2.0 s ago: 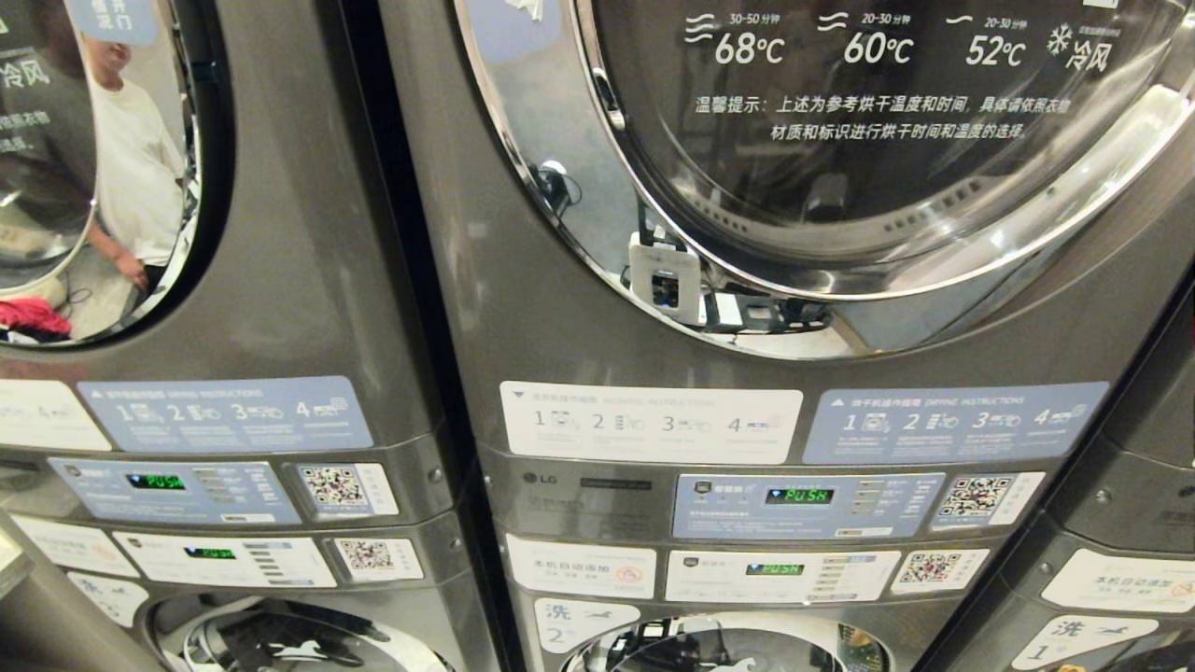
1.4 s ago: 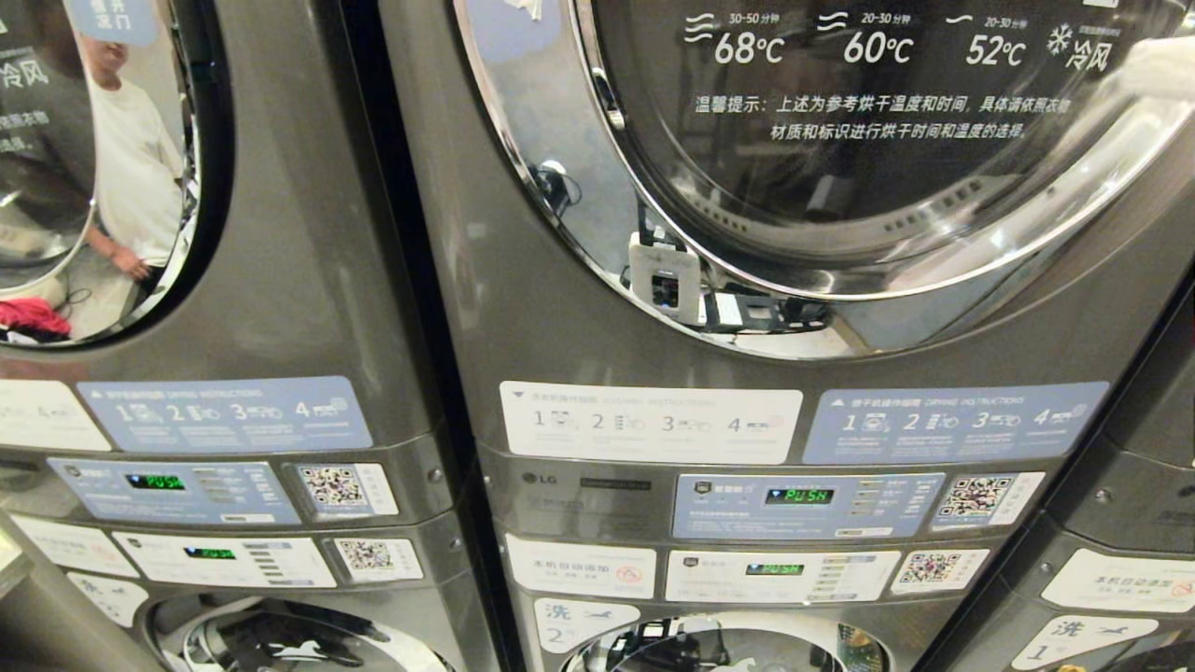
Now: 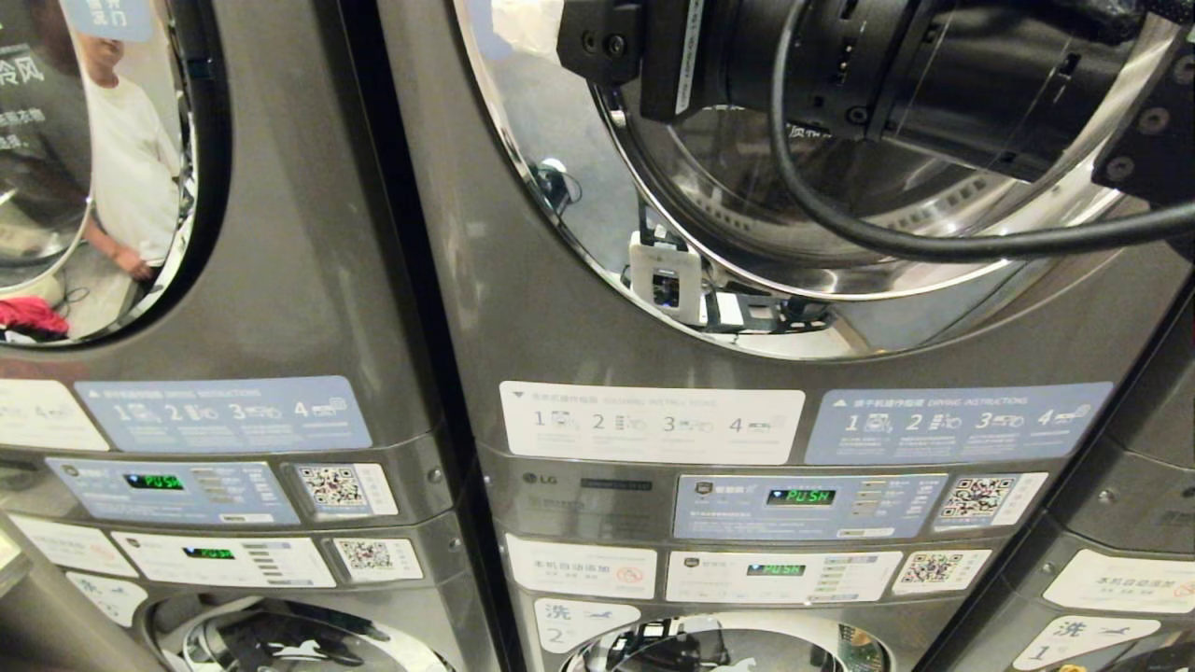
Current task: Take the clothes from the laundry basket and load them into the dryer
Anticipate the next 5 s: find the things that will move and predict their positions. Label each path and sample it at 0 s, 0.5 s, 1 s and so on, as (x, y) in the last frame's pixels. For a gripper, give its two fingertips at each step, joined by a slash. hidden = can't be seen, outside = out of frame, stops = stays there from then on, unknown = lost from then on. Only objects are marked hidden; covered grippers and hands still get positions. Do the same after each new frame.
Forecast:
round glass dryer door: (859, 112) (859, 112) (851, 115) (843, 118) (835, 123) (836, 136) (862, 152) (891, 165) (914, 175) stops
right gripper: (541, 30)/(553, 15) (482, 58)/(493, 39) (452, 82)/(459, 61) (425, 106)/(426, 82) (405, 142)/(400, 114) (519, 254)/(514, 213) (903, 422)/(918, 369) outside outside outside outside

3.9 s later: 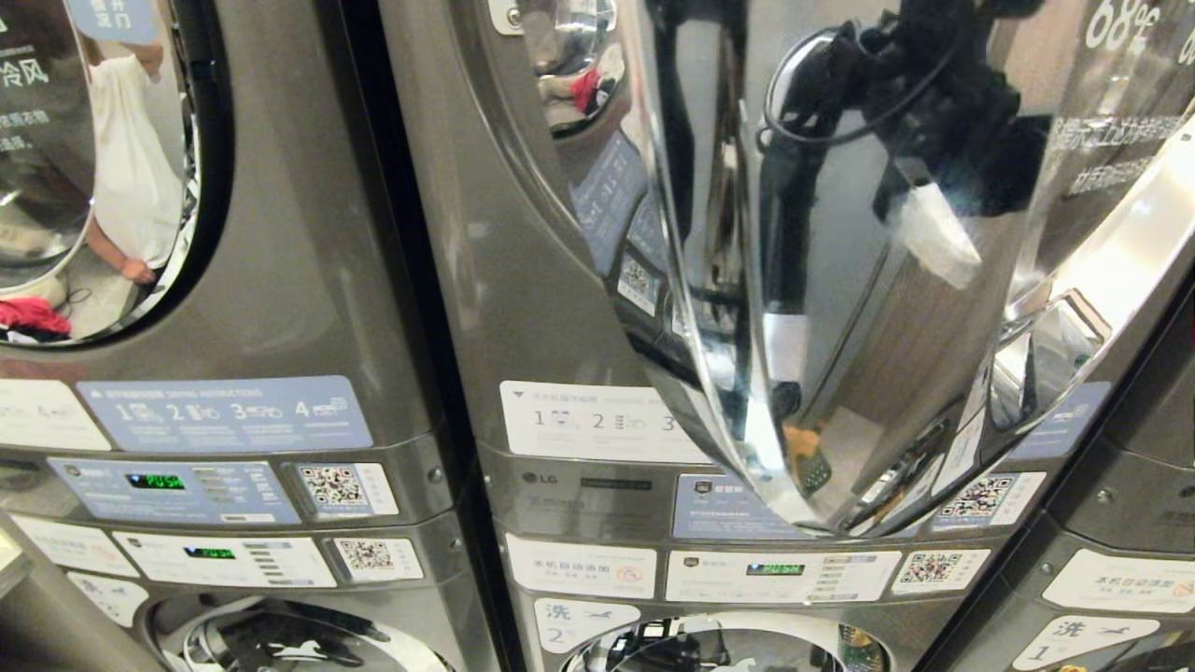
round glass dryer door: (915, 175) (911, 175) (909, 175) (909, 175) (909, 175) (909, 175) (903, 163) (886, 127) stops

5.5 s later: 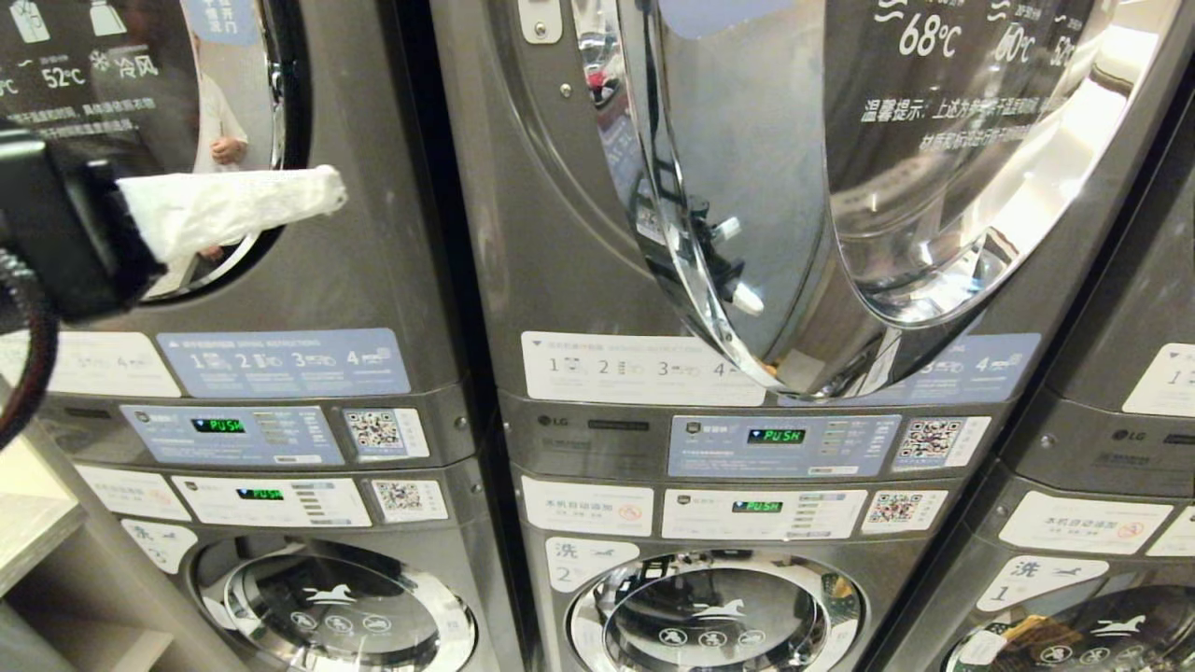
round glass dryer door: (891, 127) (891, 127) (947, 153) (1032, 193) (1116, 232) (1143, 221) (1149, 191) (1152, 187) stops
left gripper: (340, 181)/(338, 198) (524, 136)/(520, 156) outside outside outside outside (732, 146)/(730, 161) (446, 233)/(443, 248) (204, 552)/(203, 571) outside outside

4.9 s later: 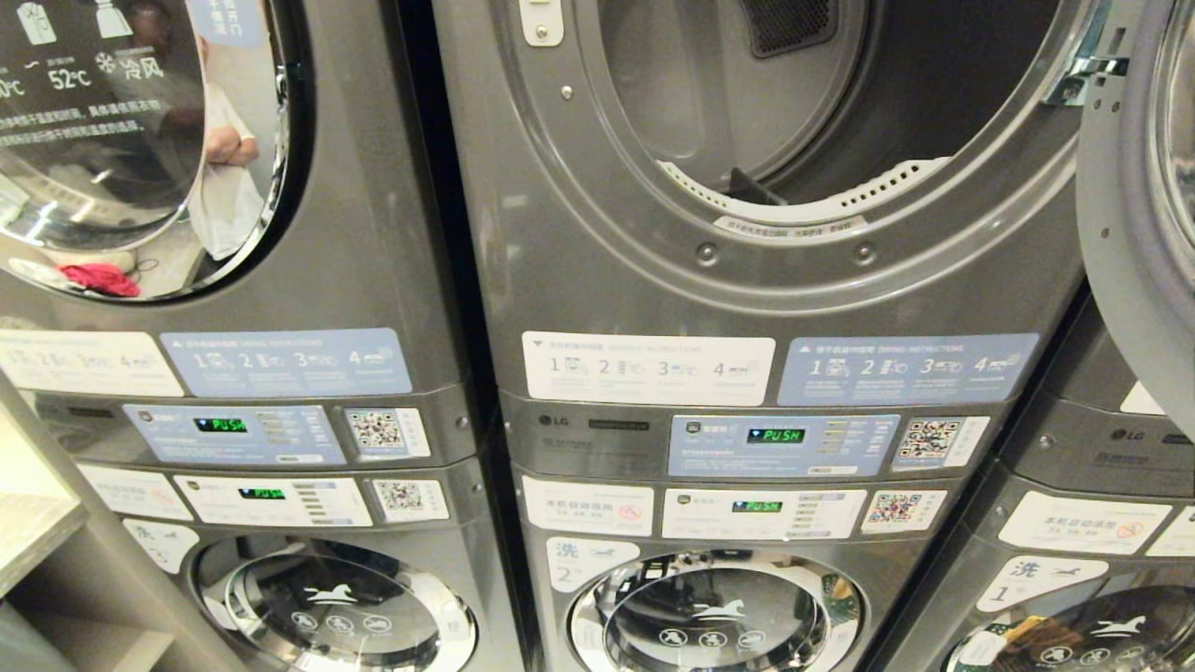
round glass dryer door: (1152, 179) (1152, 176) (1153, 172) (1154, 168) (1157, 157) (1161, 144) (1163, 136) (1165, 130) stops

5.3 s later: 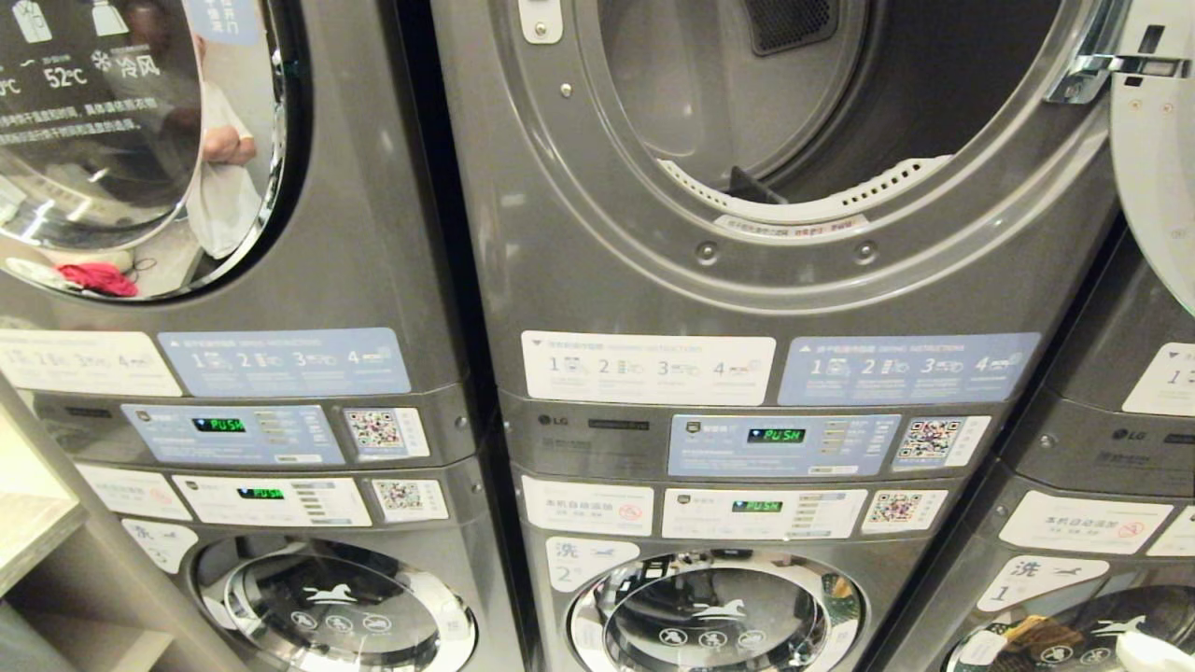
round glass dryer door: (1169, 127) (1169, 127) (1169, 127) (1164, 125) (1145, 115) (1133, 112) (1103, 110) (1068, 107) (1022, 104) (970, 102) (939, 100)

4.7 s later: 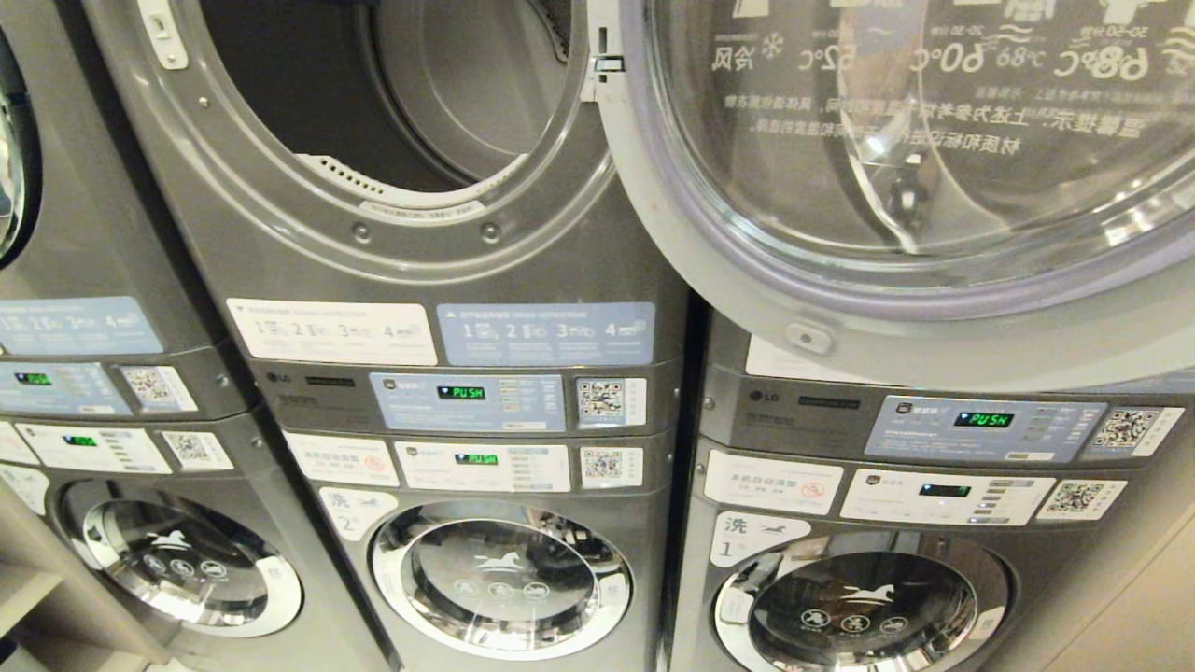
round glass dryer door: (952, 101) (933, 99) (914, 97) (913, 94) (913, 85) (915, 77) (919, 67) (922, 58) (927, 49) (931, 38) (934, 30)

